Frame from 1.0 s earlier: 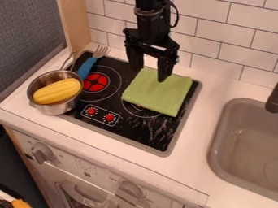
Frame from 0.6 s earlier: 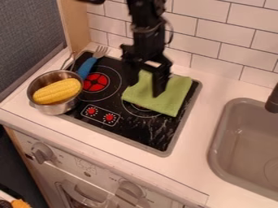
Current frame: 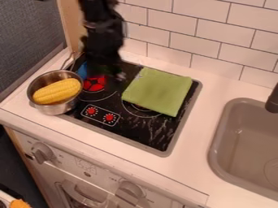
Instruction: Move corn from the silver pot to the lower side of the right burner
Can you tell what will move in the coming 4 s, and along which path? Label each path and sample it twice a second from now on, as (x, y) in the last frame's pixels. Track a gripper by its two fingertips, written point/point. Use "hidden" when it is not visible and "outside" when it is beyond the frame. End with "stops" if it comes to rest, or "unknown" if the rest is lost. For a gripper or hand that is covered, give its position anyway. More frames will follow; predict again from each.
yellow corn cob: (57, 91) (57, 91) (57, 91) (58, 90) (63, 82) (85, 91) (114, 117) (131, 133) (136, 138)
black robot gripper: (90, 72)/(115, 86) (60, 66)/(71, 78) (50, 81)/(58, 92) (50, 87)/(57, 100) (56, 82)/(62, 94) (77, 92)/(88, 103) (103, 120)/(123, 130) (113, 134)/(141, 145) (113, 137)/(146, 150)

